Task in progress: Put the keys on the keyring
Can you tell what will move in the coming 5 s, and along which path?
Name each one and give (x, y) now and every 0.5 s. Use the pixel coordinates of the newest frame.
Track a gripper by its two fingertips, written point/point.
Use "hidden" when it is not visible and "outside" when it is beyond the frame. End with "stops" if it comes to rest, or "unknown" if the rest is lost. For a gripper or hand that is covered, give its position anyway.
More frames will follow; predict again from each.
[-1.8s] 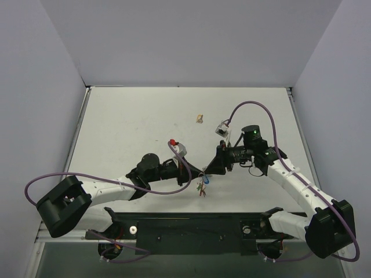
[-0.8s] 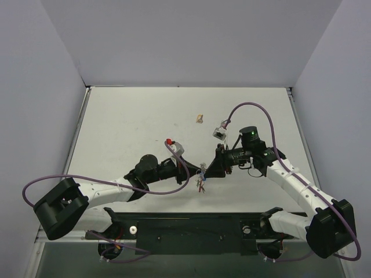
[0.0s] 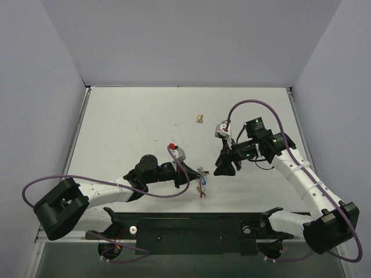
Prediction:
red-handled metal keyring with tagged keys: (202, 182) (201, 180) (202, 175) (202, 170) (203, 166) (203, 166) (203, 167) (203, 167) (202, 166) (202, 164) (201, 163)
robot's left gripper: (200, 176)/(200, 176) (200, 172)/(200, 172) (205, 159)/(205, 159) (202, 156)/(202, 156) (201, 158)/(201, 158) (201, 159)/(201, 159) (201, 161)/(201, 161) (200, 160)/(200, 160) (198, 157)/(198, 157) stops
robot's right gripper: (214, 173)/(215, 165) (218, 186)/(217, 176) (218, 172)/(221, 164) (216, 171)/(219, 161) (213, 166)/(215, 154) (210, 168)/(211, 156) (211, 168)/(209, 155) (208, 169)/(208, 156) (213, 176)/(214, 163) (209, 172)/(210, 161) (210, 170)/(212, 163)

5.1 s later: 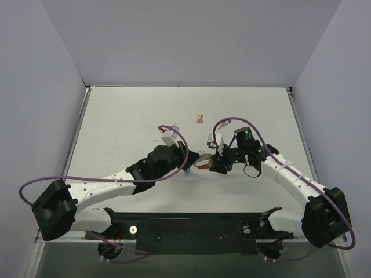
red-handled metal keyring with tagged keys: (201, 162) (201, 163) (201, 162) (201, 163) (201, 165) (200, 167) stops
robot's left gripper: (199, 155)/(199, 155) (196, 156)/(196, 156) (197, 155)/(197, 155) (198, 156)/(198, 156) (199, 157)/(199, 157) (193, 156)/(197, 156) (183, 152)/(190, 154) (200, 165)/(206, 167) (202, 166)/(208, 166) stops
robot's right gripper: (210, 169)/(211, 162) (209, 169)/(211, 162) (209, 170)/(211, 163) (209, 169)/(210, 165) (210, 170)/(210, 168) (211, 172)/(211, 170) stops

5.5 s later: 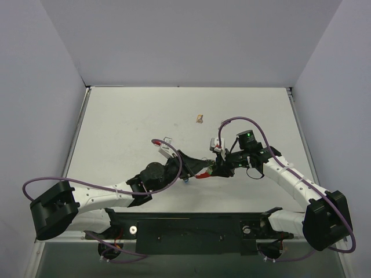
red-handled metal keyring with tagged keys: (200, 170) (200, 171) (200, 171) (199, 172) (199, 172) (199, 172) (199, 172) (199, 172) (199, 173) (211, 174) (208, 168)
robot's left gripper: (203, 164)/(208, 162) (200, 163)/(204, 161) (191, 155)/(196, 152) (199, 161)/(205, 159) (203, 162)/(207, 159) (204, 160)/(207, 158) (204, 161)/(206, 159) (204, 161)/(204, 161) (205, 161)/(205, 161) (208, 163)/(208, 163) (205, 159)/(205, 159)
robot's right gripper: (211, 174)/(211, 172) (211, 174)/(211, 172) (211, 176)/(211, 173) (211, 176)/(212, 174) (212, 177)/(212, 174) (212, 177)/(212, 174) (212, 177)/(212, 174) (212, 177)/(212, 174) (211, 176)/(211, 174) (218, 176)/(218, 166) (223, 183)/(222, 168)

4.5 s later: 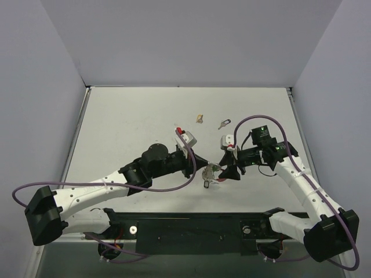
red-handled metal keyring with tagged keys: (212, 174) (208, 167) (210, 175) (212, 183) (212, 183) (211, 183) (203, 187) (198, 191) (201, 190) stops
robot's left gripper: (207, 162)/(207, 162) (205, 159)/(205, 159) (207, 167)/(207, 167) (208, 171)/(208, 171) (209, 172)/(209, 172) (208, 173)/(208, 173) (201, 176)/(201, 176) (196, 182)/(196, 182) (199, 181)/(199, 181) stops
robot's right gripper: (219, 176)/(218, 166) (223, 182)/(222, 167) (223, 175)/(221, 163) (216, 172)/(215, 168) (215, 171)/(213, 166) (214, 172)/(213, 167) (212, 173)/(211, 167) (215, 178)/(213, 168) (207, 183)/(205, 176) (205, 182)/(203, 177) (203, 183)/(202, 178)

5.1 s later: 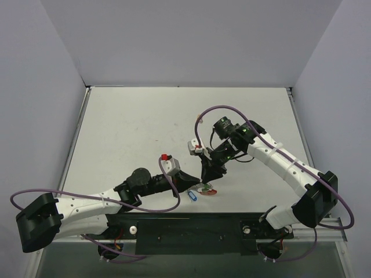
robot's right gripper: (203, 183)/(202, 179) (204, 176)/(202, 171) (203, 182)/(201, 177) (202, 183)/(201, 177) (203, 181)/(202, 176) (204, 179)/(202, 173) (201, 181)/(200, 176) (200, 181)/(199, 178) stops

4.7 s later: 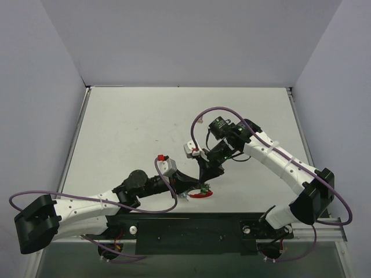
red-handled metal keyring with tagged keys: (198, 191) (200, 188) (209, 183) (212, 182) (213, 183) (214, 183) (207, 175) (205, 173) (204, 174) (205, 177) (205, 177)
robot's left gripper: (199, 181)/(199, 181) (199, 177)/(200, 179) (194, 175)/(197, 180) (202, 172)/(205, 177) (208, 172)/(209, 175) (210, 175)/(210, 175) (203, 167)/(203, 167) (201, 167)/(201, 167) (200, 168)/(200, 168) stops
robot's right gripper: (200, 183)/(200, 181) (201, 178)/(201, 177) (210, 175)/(210, 173) (212, 175)/(212, 174) (212, 175)/(212, 174) (214, 175)/(214, 174) (216, 177)/(216, 166) (217, 171)/(217, 159) (213, 175)/(211, 163) (211, 171)/(210, 169) (210, 170)/(210, 168)

